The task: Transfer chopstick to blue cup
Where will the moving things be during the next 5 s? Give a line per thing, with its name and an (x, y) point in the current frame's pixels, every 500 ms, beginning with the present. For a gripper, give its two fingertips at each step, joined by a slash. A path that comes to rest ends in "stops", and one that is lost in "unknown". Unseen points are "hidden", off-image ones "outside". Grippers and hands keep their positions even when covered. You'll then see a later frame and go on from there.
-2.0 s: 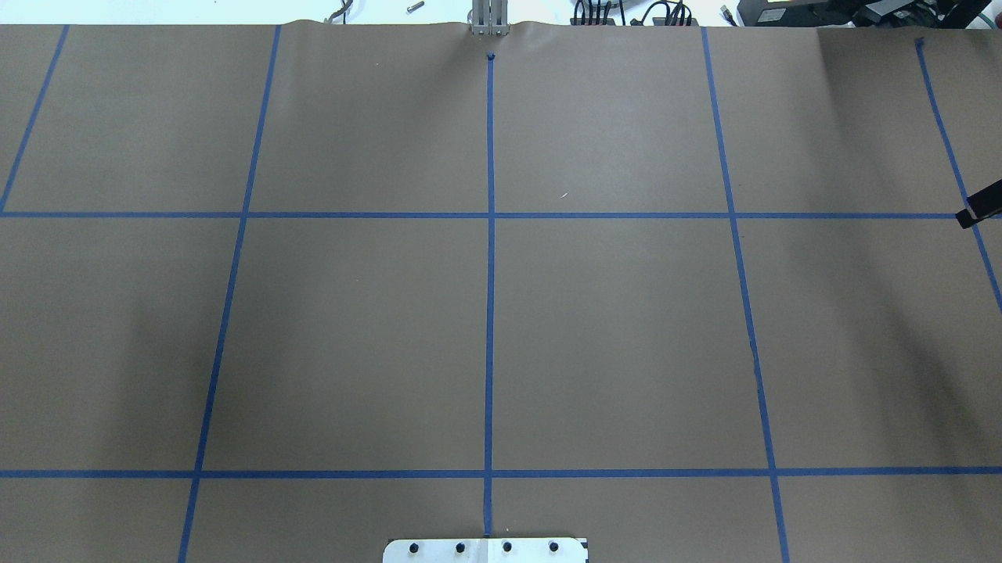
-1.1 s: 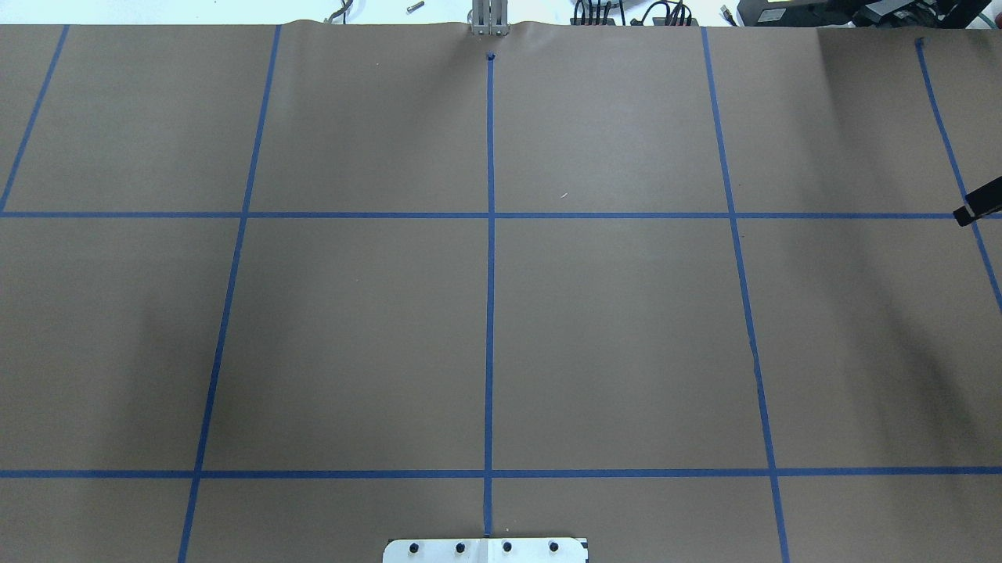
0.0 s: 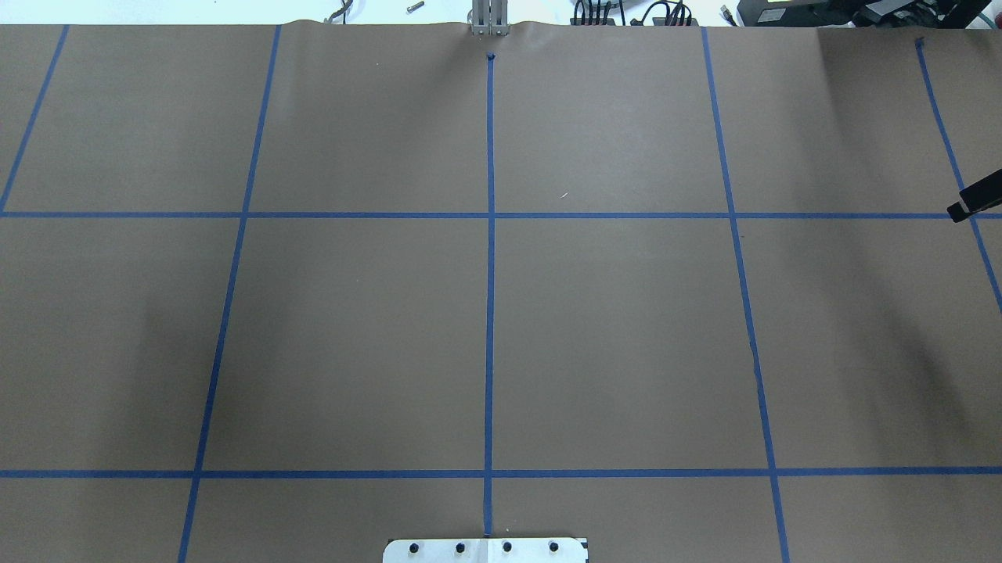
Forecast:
robot's left gripper: outside outside outside outside outside outside outside outside outside (88, 141)/(91, 139) (337, 193)/(341, 192)
robot's right gripper: (954, 215)/outside (951, 211)/outside (948, 209)/outside (945, 203)/(1000, 191) (941, 196)/(997, 185) (940, 196)/(997, 185) (939, 194)/(996, 183) (939, 193)/(995, 183) (937, 195)/(993, 185) (919, 187)/(977, 180) (890, 171)/(948, 169)

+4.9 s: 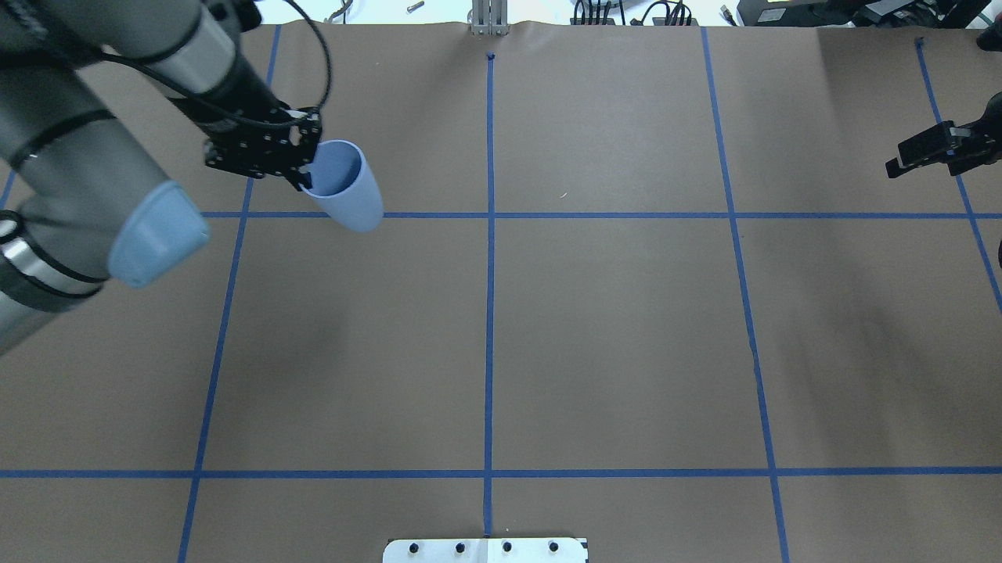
blue cup: (344, 185) (445, 219) (490, 241) (491, 255) stops
robot's left gripper: (316, 188)/(320, 187) (438, 222)/(441, 221) (463, 248)/(466, 247) (456, 260)/(474, 255) (413, 258)/(472, 242) (383, 244)/(449, 225) (382, 244)/(448, 225) (381, 244)/(448, 225) (378, 246)/(443, 228) stops
robot's right gripper: (891, 171)/(949, 169) (891, 172)/(949, 170) (892, 173)/(950, 171) (893, 174)/(952, 172) (946, 173)/outside outside outside outside outside outside outside

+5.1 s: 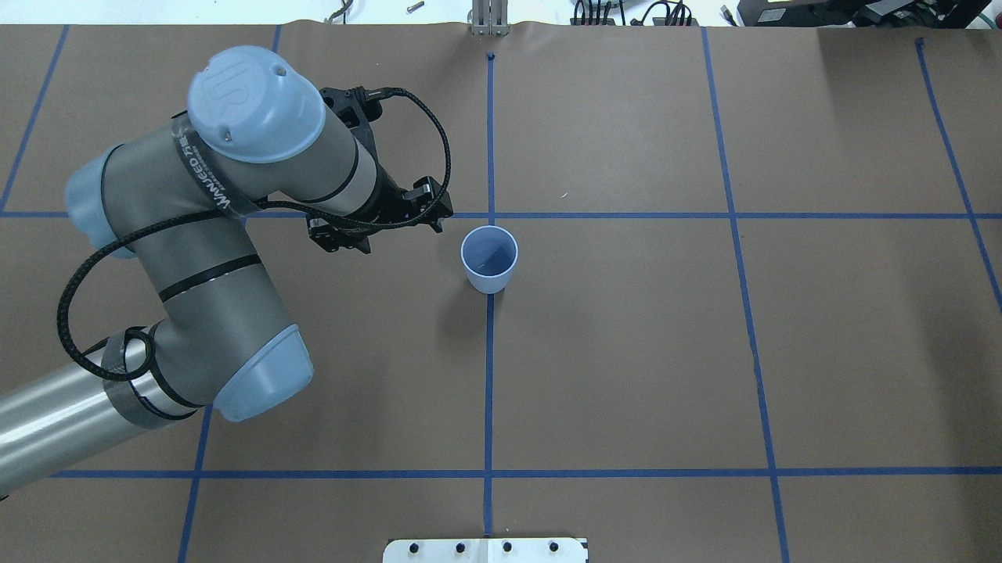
pink chopstick: hidden hidden hidden hidden hidden (747, 113) (663, 144) (572, 177) (513, 219) (512, 240) (505, 265)
robot's left gripper: (371, 245)/(436, 226) (367, 246)/(432, 228) (365, 236)/(431, 217) (315, 210)/(383, 194) (209, 173)/(279, 167) (122, 155)/(194, 155) (91, 157)/(163, 160) (88, 166)/(159, 168) stops
robot's right gripper: outside outside outside outside (925, 91)/(932, 93) (735, 120)/(742, 123) (590, 152)/(597, 155) (522, 191)/(529, 194) (519, 212)/(525, 215) (518, 215)/(524, 218) (502, 204)/(539, 222)

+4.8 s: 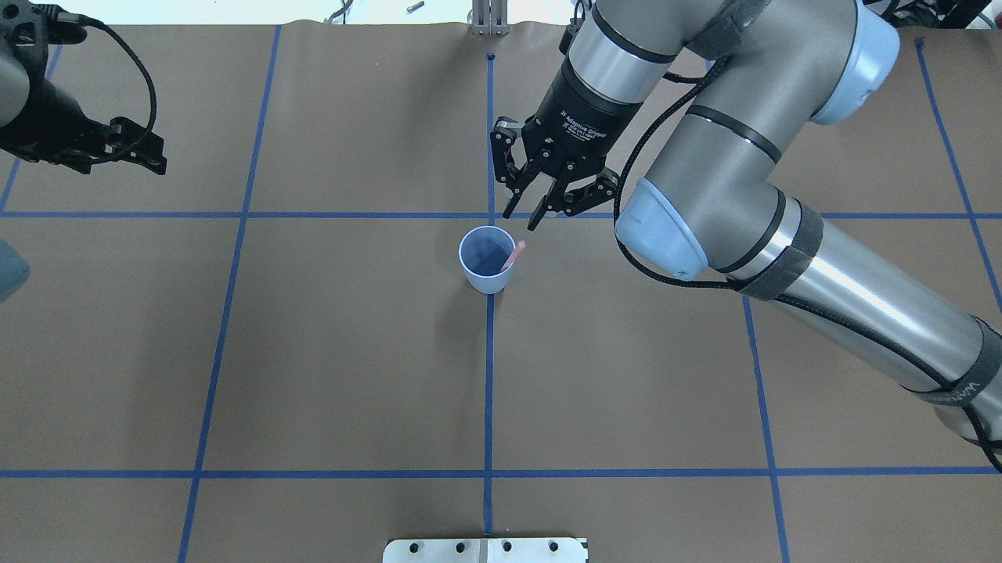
robot's left gripper: (91, 167)/(161, 168) (90, 165)/(160, 167) (76, 155)/(147, 157) (30, 151)/(102, 160) outside/(16, 176) outside outside stops
robot's right gripper: (512, 211)/(530, 220) (501, 172)/(566, 205) (620, 99)/(687, 137) (787, 77)/(851, 103) (926, 125)/(991, 129) outside outside outside stops

